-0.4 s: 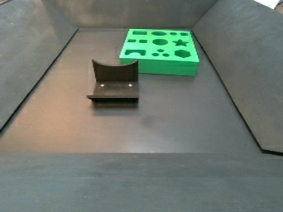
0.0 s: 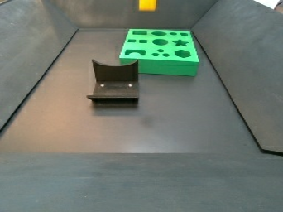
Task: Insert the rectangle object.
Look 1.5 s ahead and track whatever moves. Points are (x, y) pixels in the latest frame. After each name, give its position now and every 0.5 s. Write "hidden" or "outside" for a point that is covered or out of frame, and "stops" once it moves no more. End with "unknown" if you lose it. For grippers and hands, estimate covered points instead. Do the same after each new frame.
yellow rectangular block: (148, 1) (138, 9) (139, 14) (140, 20)

